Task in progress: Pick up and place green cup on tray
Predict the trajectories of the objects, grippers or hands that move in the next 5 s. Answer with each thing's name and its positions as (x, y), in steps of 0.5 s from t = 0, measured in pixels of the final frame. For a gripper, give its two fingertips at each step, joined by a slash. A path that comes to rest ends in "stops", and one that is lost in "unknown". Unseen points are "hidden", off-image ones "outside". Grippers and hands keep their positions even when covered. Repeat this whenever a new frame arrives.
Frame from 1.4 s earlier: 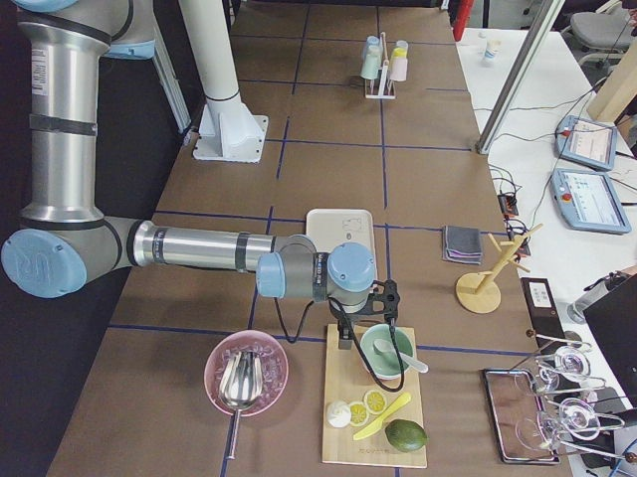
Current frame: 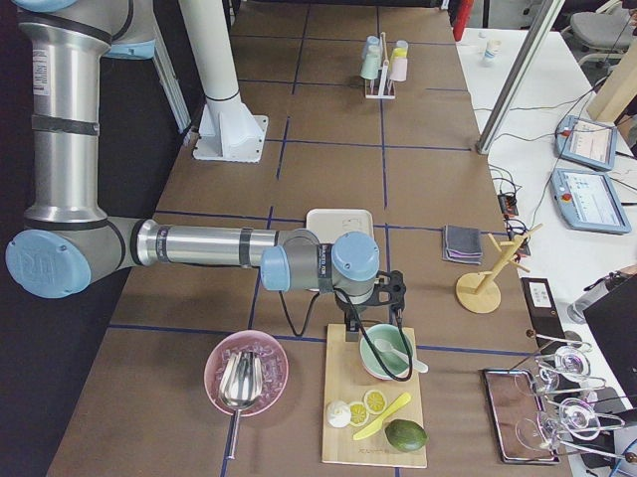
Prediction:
robot's right gripper: (352, 297)/(352, 333) (359, 288)/(358, 322) (359, 272)/(358, 303) (345, 271)/(344, 299) (336, 279)/(335, 305) (333, 280)/(334, 307) (333, 278)/(334, 304) (332, 281)/(332, 305) (332, 285)/(332, 303) (332, 290)/(332, 297) (333, 287)/(333, 288)

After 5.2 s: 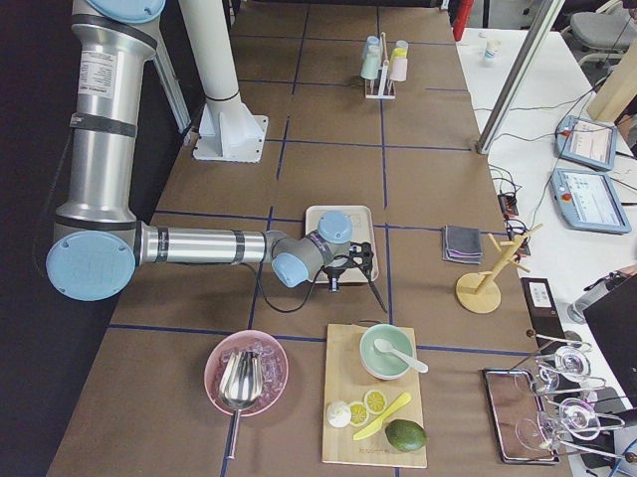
cream rectangular tray: (341, 243) (352, 215) (362, 186) (368, 159) (357, 140) (350, 132) (346, 133) (343, 135) stops
robot's right gripper: (333, 282)/(333, 284) (338, 266)/(338, 268) (352, 234)/(352, 236) (356, 189)/(356, 190) (341, 165)/(341, 166) (331, 159)/(330, 160) (329, 158)/(329, 159) (329, 159)/(328, 160) (329, 160)/(328, 162) (329, 161)/(329, 162) (331, 152)/(329, 167)

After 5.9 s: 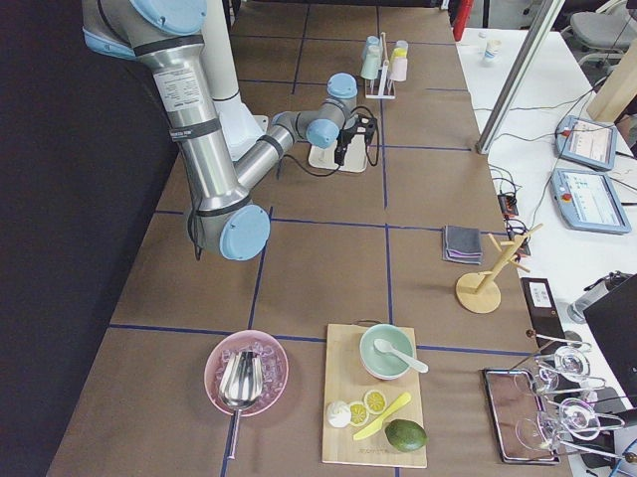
robot's left gripper: outside outside outside/(365, 1) outside/(363, 9) (375, 7)/(357, 22) (364, 24)/(347, 32) (366, 45)/(350, 44) (369, 56)/(352, 52) (371, 61)/(355, 55) (372, 62)/(357, 56) (368, 67)/(353, 59)
robot's right gripper: (348, 144)/(341, 165) (357, 153)/(354, 173) (361, 180)/(361, 200) (360, 213)/(364, 237) (359, 241)/(363, 269) (361, 260)/(364, 291) (359, 264)/(361, 295) (358, 263)/(360, 294) (357, 263)/(359, 294) (356, 265)/(358, 296) (356, 268)/(358, 299)

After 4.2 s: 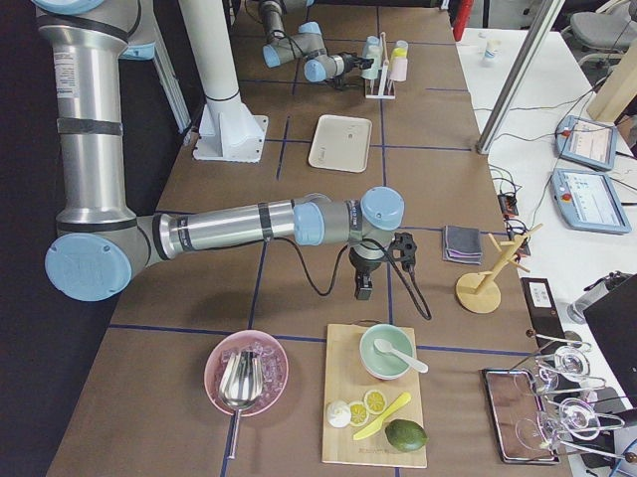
robot's left gripper: (372, 61)/(356, 56) (372, 62)/(356, 56) (367, 68)/(353, 60) (369, 71)/(355, 62) (374, 69)/(360, 60) (376, 68)/(362, 60) (377, 71)/(363, 63) (378, 70)/(365, 63) stops

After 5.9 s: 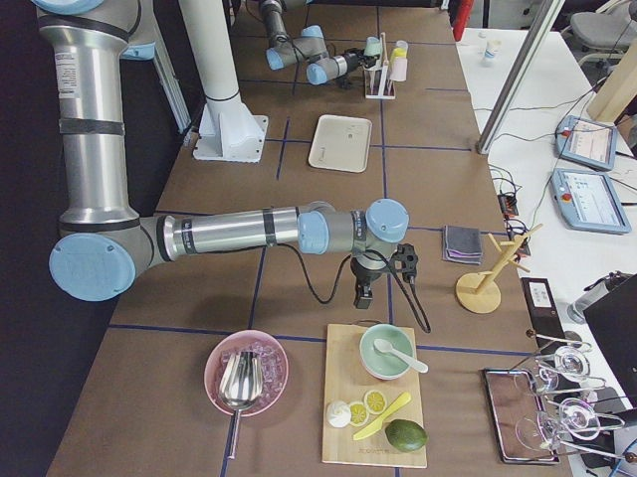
green cup: (372, 50) (377, 38) (381, 26) (378, 36) (372, 53) (368, 70) (365, 87) (359, 100) (354, 112) (345, 119) (342, 125)
robot's left gripper: (378, 56)/(368, 51) (384, 45)/(374, 40) (389, 29)/(378, 26) (384, 28)/(373, 31) (378, 46)/(366, 54) (373, 69)/(361, 80) (369, 87)/(357, 97) (361, 106)/(351, 115) (359, 114)/(348, 120) (348, 121)/(337, 128) (348, 126)/(337, 133)

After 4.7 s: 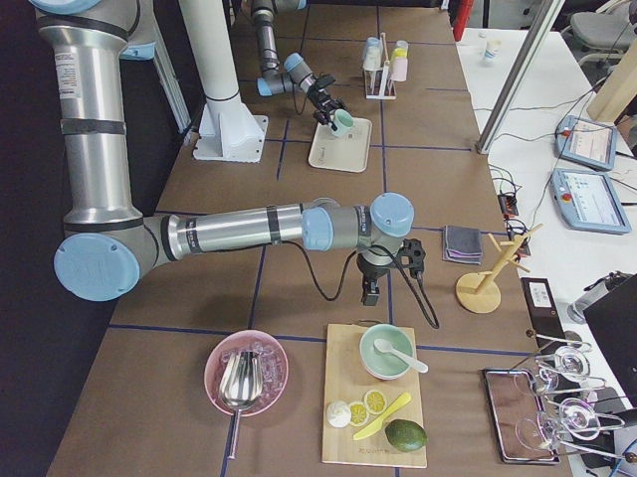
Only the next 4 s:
robot's left gripper: (347, 124)/(336, 131) (349, 129)/(339, 136) (352, 130)/(342, 138) (355, 127)/(343, 137) (357, 124)/(343, 135) (362, 116)/(348, 128) (373, 97)/(359, 110) (384, 64)/(371, 76) (389, 20)/(381, 28)

